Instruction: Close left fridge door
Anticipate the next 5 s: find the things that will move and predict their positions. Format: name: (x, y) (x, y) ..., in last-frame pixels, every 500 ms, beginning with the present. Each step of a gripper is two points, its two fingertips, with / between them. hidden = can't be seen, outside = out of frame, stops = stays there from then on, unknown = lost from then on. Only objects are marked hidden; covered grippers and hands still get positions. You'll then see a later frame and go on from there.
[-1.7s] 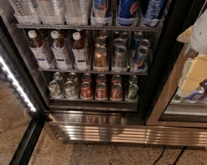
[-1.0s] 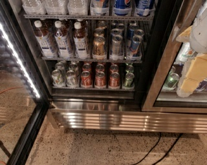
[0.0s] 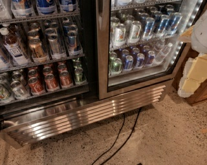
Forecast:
steel-framed glass fridge door: (1, 126) hidden hidden hidden hidden hidden hidden (8, 119) (23, 103) (46, 79) (68, 55)

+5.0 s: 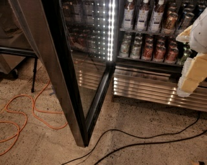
steel-framed glass fridge door: (68, 55) (84, 51) (90, 48) (92, 46) (92, 45) (92, 45) (92, 45) (92, 45) (65, 48) (31, 65) (8, 106)
gripper: (181, 94)/(177, 39) (181, 95)/(177, 39) (181, 95)/(177, 39) (181, 95)/(177, 39) (171, 104)/(168, 47) (157, 117)/(154, 60) (143, 131)/(141, 72) (136, 130)/(134, 73) (129, 129)/(127, 73) stops

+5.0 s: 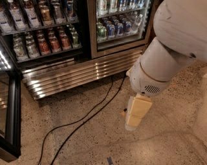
steel-framed glass fridge door: (8, 106) (10, 89) (28, 64) (60, 43) (104, 44) (133, 46) (141, 47) (140, 48) stops
gripper: (130, 129)/(127, 73) (129, 129)/(126, 73) (129, 129)/(126, 73) (129, 129)/(126, 73) (129, 129)/(127, 73) (130, 129)/(127, 73) (130, 129)/(127, 73) (129, 129)/(127, 73) (118, 124)/(116, 70) (102, 118)/(100, 66) (98, 113)/(96, 64)

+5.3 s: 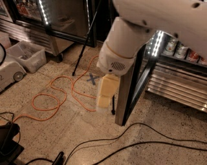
steel-framed glass fridge door: (139, 48) (139, 48) (139, 48) (139, 48) (139, 48) (139, 48) (145, 50) (148, 51) (148, 51) (145, 50) (137, 48)
gripper: (101, 111)/(98, 64) (98, 112)/(97, 65) (96, 111)/(100, 64) (93, 108)/(104, 64) (92, 107)/(104, 63) (95, 94)/(107, 55) (97, 82)/(109, 45) (97, 82)/(110, 45) (100, 78)/(109, 50) (104, 73)/(109, 58) (109, 67)/(110, 64)

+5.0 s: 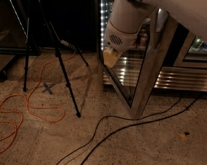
steel-framed glass fridge door: (137, 48) (141, 53) (142, 55) (143, 54) (141, 55) (144, 54) (148, 53) (146, 51) (133, 48) (134, 50) (134, 52)
gripper: (109, 67)/(110, 64) (109, 67)/(110, 64) (109, 67)/(110, 64) (113, 54)/(114, 51) (116, 39)/(117, 35) (117, 41)/(118, 37) (120, 47)/(121, 44) (122, 53)/(123, 50) stops

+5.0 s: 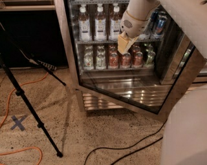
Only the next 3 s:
steel-framed glass fridge door: (134, 52) (133, 53) (132, 53) (132, 53) (131, 53) (129, 52) (127, 51)
gripper: (122, 53)/(123, 50) (122, 53)/(123, 50) (122, 53)/(123, 50) (122, 53)/(123, 50) (118, 54)/(125, 48) (113, 56)/(127, 45) (108, 57)/(130, 42)

